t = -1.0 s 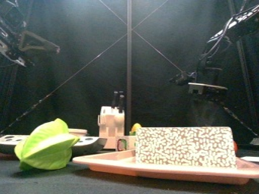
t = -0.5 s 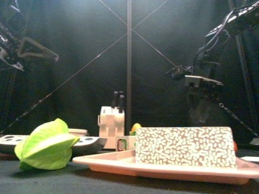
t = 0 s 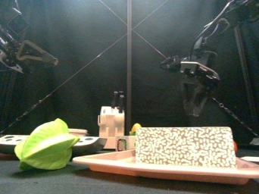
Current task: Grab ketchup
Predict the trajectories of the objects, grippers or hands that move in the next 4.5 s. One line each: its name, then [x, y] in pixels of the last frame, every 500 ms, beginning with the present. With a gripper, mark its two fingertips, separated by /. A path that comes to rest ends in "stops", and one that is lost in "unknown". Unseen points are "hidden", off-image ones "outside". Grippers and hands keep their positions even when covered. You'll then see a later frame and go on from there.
left gripper: [56, 63]/[55, 62] [56, 63]/[55, 62] [45, 84]/[43, 83] [34, 88]/[32, 87] [24, 100]/[21, 99] [14, 116]/[11, 116] [5, 126]/[2, 125] [12, 131]/[10, 131] [12, 137]/[9, 136] [10, 142]/[6, 141]
right gripper: [189, 115]/[197, 116] [190, 115]/[198, 116] [186, 116]/[194, 118] [183, 121]/[191, 123] [182, 122]/[189, 123] [182, 123]/[189, 124] [182, 125]/[190, 125] [181, 126]/[188, 126] [181, 127]/[188, 128] [182, 128]/[189, 129]

